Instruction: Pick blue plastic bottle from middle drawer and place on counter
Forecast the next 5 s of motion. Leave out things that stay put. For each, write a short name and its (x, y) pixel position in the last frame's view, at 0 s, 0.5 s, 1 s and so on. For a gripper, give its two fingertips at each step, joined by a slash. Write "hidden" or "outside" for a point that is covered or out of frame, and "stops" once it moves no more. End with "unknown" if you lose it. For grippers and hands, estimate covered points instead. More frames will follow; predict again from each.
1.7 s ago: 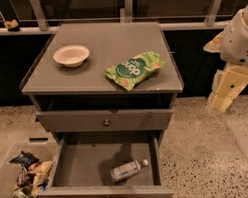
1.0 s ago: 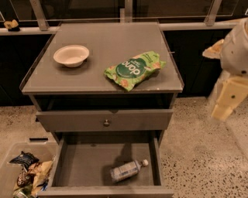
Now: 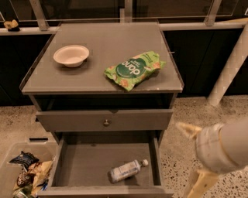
robot gripper with yellow fingers: (177, 125)/(187, 196) (164, 154)/(172, 196) (159, 165)/(167, 196) (160, 165)/(169, 196) (156, 156)/(168, 194) (152, 148)/(165, 190) (152, 148)/(165, 191) (147, 150)/(157, 192) (143, 152)/(151, 193) (146, 154)/(153, 194) (145, 154)/(152, 194)

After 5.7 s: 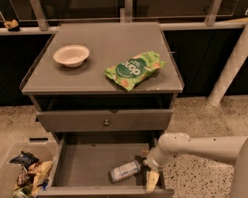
robot gripper with yellow fingers: (142, 151)/(149, 192) (133, 147)/(140, 186) (131, 145)/(138, 183) (132, 144)/(140, 183) (131, 144)/(141, 183) (130, 144)/(141, 182) (131, 145)/(141, 182) (129, 147)/(140, 183) (127, 150)/(139, 184) (126, 151)/(139, 184) (126, 154)/(137, 184)

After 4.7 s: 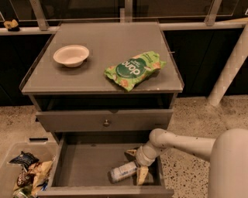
blue-labelled plastic bottle: (128, 171) (128, 170) (127, 170) (126, 169) (126, 169) (126, 164) (127, 162) (127, 160) (125, 159) (122, 155) (120, 141)
robot gripper with yellow fingers: (126, 151)/(139, 184) (126, 155)/(136, 182) (126, 159)/(132, 177) (126, 160)/(131, 176) (126, 161)/(131, 177) (128, 154)/(132, 172) (132, 151)/(135, 172) (132, 147)/(135, 169) (130, 147)/(134, 169) (127, 143)/(132, 165) (125, 130)/(130, 151)

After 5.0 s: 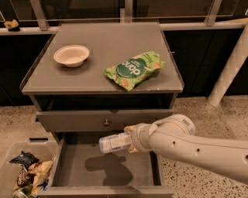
blue-labelled plastic bottle: (120, 141) (118, 129) (117, 116) (117, 107) (117, 104) (115, 94) (116, 89) (116, 87) (116, 84) (116, 83) (117, 82)
green chip bag: (134, 70) (134, 70) (134, 69) (134, 69) (133, 68) (132, 65) (133, 65) (133, 64) stops
robot gripper with yellow fingers: (125, 130)/(130, 151) (122, 116)/(128, 138) (121, 102)/(129, 125) (121, 93)/(130, 116) (121, 90)/(129, 113) (120, 79)/(129, 101) (121, 74)/(129, 96) (121, 72)/(129, 96) (121, 70)/(130, 95) stops

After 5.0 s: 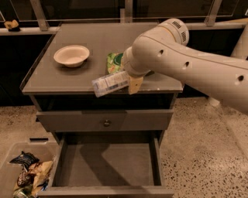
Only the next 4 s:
blue-labelled plastic bottle: (117, 82) (117, 81) (117, 82) (111, 59) (109, 38) (113, 41) (113, 55) stops
robot gripper with yellow fingers: (122, 68)/(131, 93) (123, 68)/(131, 93) (123, 68)/(131, 94) (119, 45)/(127, 70) (120, 24)/(129, 48) (122, 27)/(130, 50) (120, 42)/(127, 62) stops

